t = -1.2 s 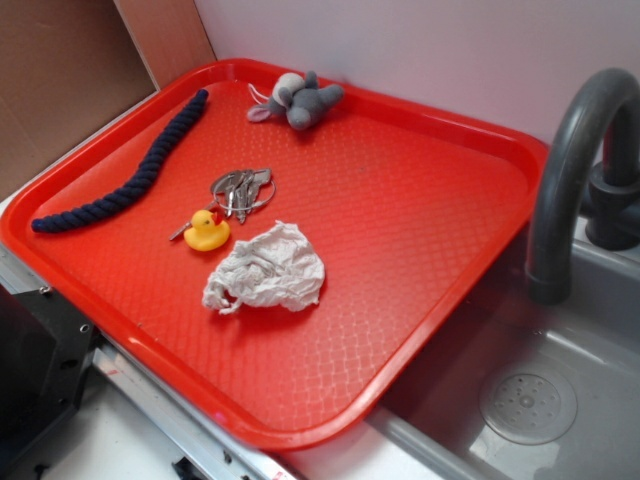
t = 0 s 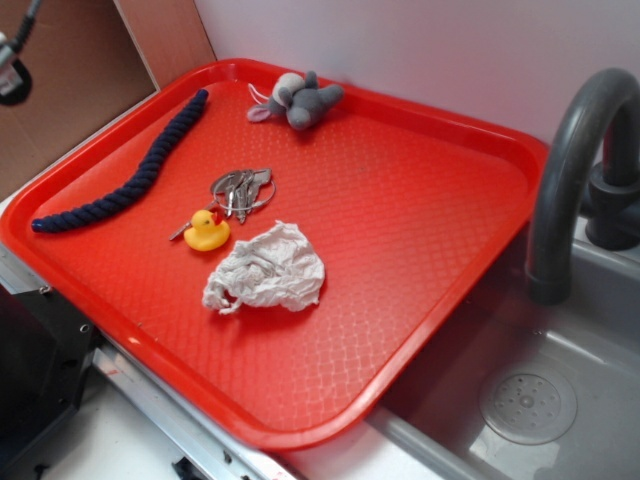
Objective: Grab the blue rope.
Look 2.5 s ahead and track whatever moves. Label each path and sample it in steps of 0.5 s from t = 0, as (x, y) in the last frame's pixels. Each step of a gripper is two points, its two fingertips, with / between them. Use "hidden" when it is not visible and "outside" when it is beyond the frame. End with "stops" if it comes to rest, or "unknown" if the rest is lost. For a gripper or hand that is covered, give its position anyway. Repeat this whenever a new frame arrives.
blue rope: (138, 183) (138, 183) (138, 183) (134, 185) (129, 188) (126, 190)
robot's right gripper: outside/(24, 89) (51, 127)/(88, 147) (133, 161)/(160, 182) (169, 151)/(192, 173) (180, 156)/(193, 168) (156, 142)/(168, 153)

